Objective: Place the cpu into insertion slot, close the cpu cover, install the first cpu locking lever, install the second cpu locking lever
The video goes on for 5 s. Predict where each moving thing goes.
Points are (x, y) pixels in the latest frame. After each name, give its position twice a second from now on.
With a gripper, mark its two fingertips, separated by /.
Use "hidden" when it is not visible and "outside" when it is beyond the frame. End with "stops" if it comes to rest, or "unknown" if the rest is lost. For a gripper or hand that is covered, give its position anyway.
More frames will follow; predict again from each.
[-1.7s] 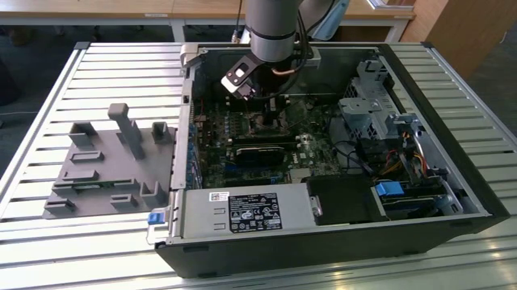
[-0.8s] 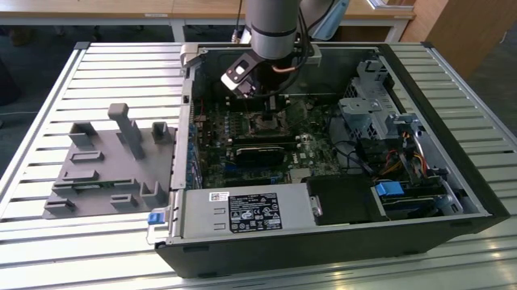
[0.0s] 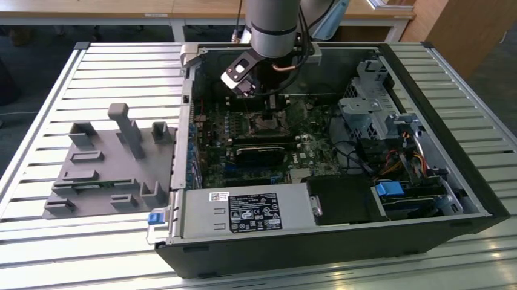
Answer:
gripper: (271, 131)/(271, 130) (271, 131)/(271, 130) (271, 130)/(271, 129) (270, 129)/(270, 128) (270, 128)/(270, 127) (270, 124)/(270, 123) (271, 117)/(271, 116) (271, 114)/(271, 113) (272, 116)/(271, 115) (273, 117)/(273, 116) (279, 117)/(279, 116)

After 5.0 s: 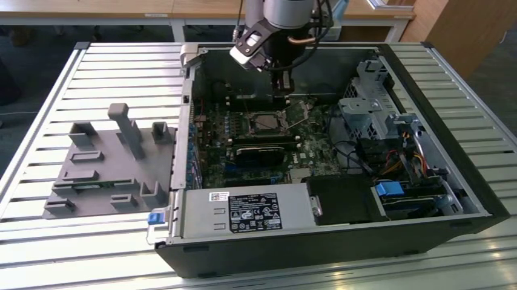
gripper: (279, 117)/(279, 116) (284, 117)/(284, 116) (287, 117)/(287, 116) (291, 116)/(291, 116) (293, 116)/(293, 115) (297, 115)/(297, 114) (300, 114)/(300, 114) (302, 115)/(302, 114) (305, 115)/(305, 114) stops

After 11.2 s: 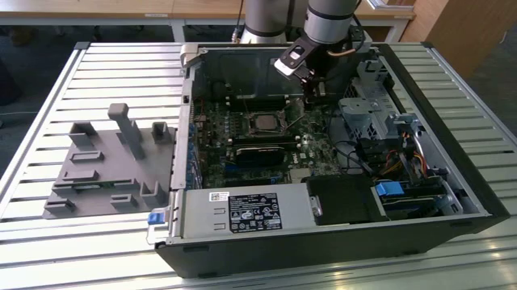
metal CPU socket cover: (293, 114) (293, 113) (291, 112) (288, 112) (284, 111) (280, 113) (276, 116) (272, 118) (267, 121) stops
gripper: (310, 118)/(310, 117) (309, 118)/(309, 117) (306, 118)/(306, 118) (302, 119)/(301, 118) (297, 119)/(297, 119) (292, 120)/(292, 119) (288, 120)/(288, 119) (285, 121)/(285, 120) (282, 121)/(281, 120) (278, 122)/(278, 121) (276, 122)/(276, 121)

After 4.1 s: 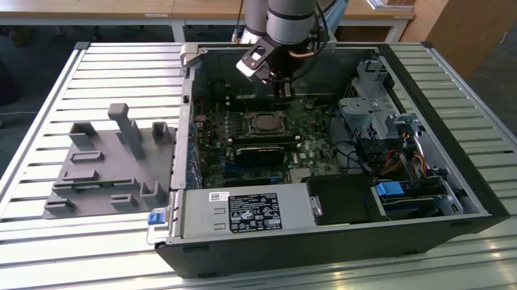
gripper: (281, 121)/(281, 121) (278, 122)/(278, 121) (276, 122)/(276, 121) (274, 122)/(274, 121) (272, 122)/(272, 122) (272, 122)/(271, 122) (272, 122)/(271, 121) (272, 120)/(272, 119) (272, 115)/(271, 115) (272, 108)/(272, 107) (272, 108)/(272, 107)

